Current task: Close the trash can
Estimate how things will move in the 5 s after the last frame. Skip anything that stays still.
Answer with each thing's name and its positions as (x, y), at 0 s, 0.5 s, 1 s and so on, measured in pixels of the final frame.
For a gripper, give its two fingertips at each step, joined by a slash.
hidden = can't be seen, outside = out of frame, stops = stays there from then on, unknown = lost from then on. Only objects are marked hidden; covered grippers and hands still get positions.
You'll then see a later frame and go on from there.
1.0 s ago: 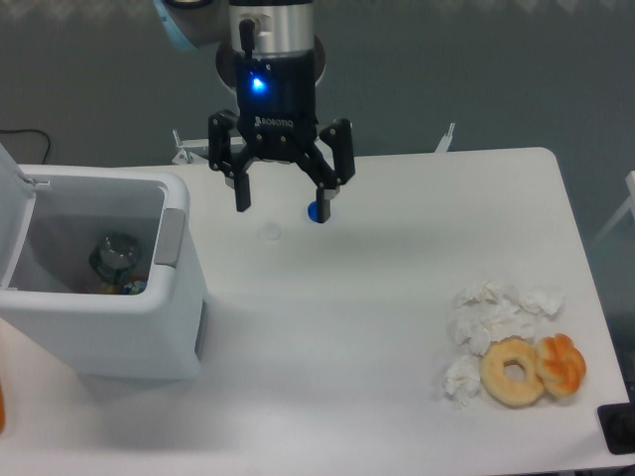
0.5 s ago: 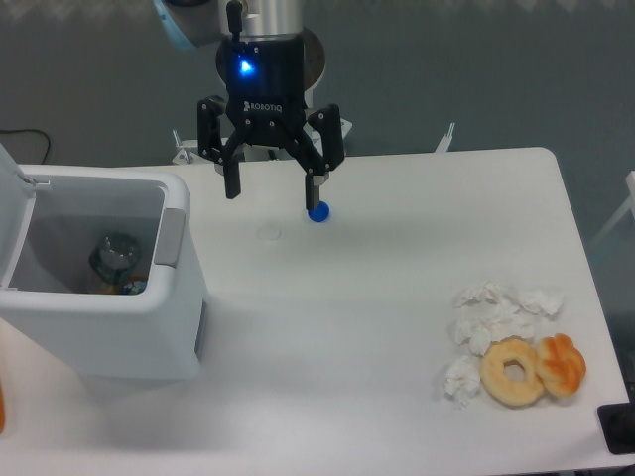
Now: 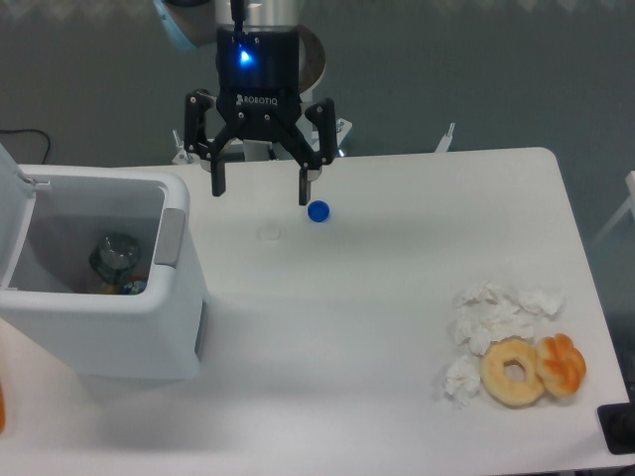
white trash can lid: (6, 213) (6, 213) (6, 213) (6, 213) (6, 213) (6, 213) (6, 213) (7, 209) (11, 198) (36, 210) (53, 221)
gripper: (300, 202)/(222, 193) (271, 182)/(182, 172) (103, 136)/(6, 86) outside outside outside outside outside outside outside (57, 225)/outside

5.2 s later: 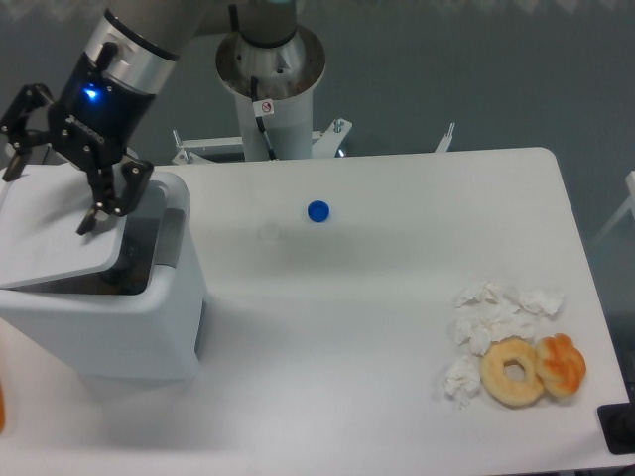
white trash can lid: (58, 225) (67, 230) (73, 233) stops
gripper: (83, 229)/(12, 180) (110, 239)/(42, 193) (122, 247)/(56, 204) (127, 253)/(62, 211) (126, 252)/(61, 209) (126, 246)/(60, 203) (131, 238)/(67, 195) (166, 228)/(98, 188) (285, 210)/(209, 180) (387, 206)/(319, 188) (433, 179)/(377, 159)

